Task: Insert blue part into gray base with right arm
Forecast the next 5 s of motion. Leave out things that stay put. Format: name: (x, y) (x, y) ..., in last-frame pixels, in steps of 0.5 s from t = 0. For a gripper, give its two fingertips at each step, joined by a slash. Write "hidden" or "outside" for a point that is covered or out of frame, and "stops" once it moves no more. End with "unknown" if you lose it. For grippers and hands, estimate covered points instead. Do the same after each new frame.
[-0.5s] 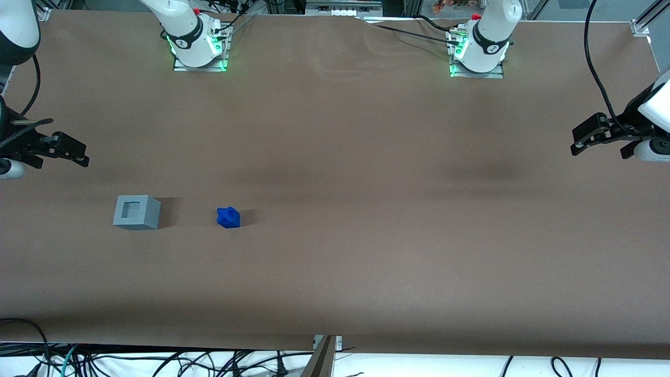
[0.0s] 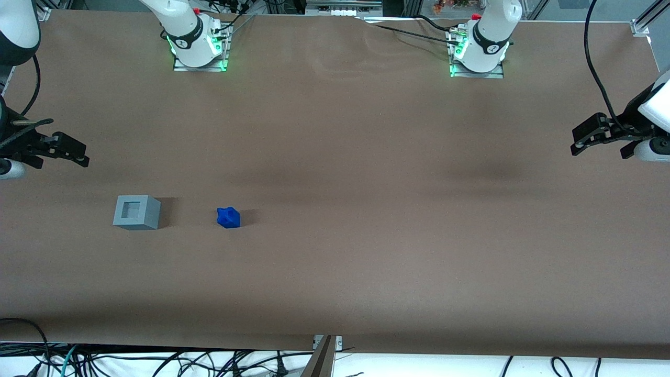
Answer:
gripper: (44, 165)/(85, 164) (44, 165)/(85, 164) (44, 165)/(85, 164) (44, 165)/(85, 164) (44, 165)/(85, 164) (59, 173)/(99, 171) (124, 201)/(160, 194) (169, 211)/(202, 205) (198, 214)/(228, 213) (211, 218)/(240, 216) (217, 219)/(237, 217)

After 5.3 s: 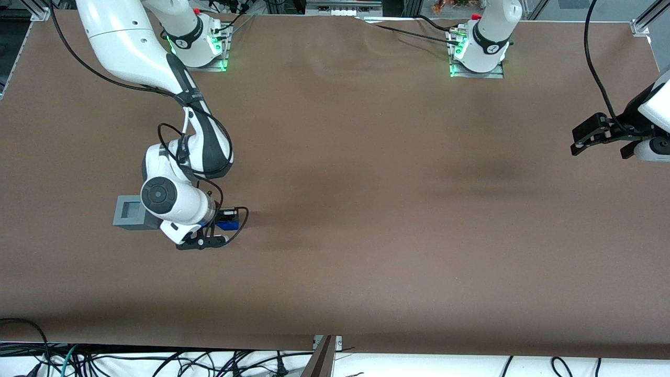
blue part: (226, 220) (174, 218) (154, 214) (134, 209) (120, 206) stops
gripper: (218, 221)/(233, 220) (162, 218)/(180, 218) (111, 206)/(128, 208) (103, 208)/(120, 209) (107, 207)/(124, 207) (111, 208)/(129, 207) (113, 210)/(130, 209) (102, 212)/(129, 210) (77, 212)/(112, 208) (63, 201)/(101, 194) (34, 199)/(81, 190)

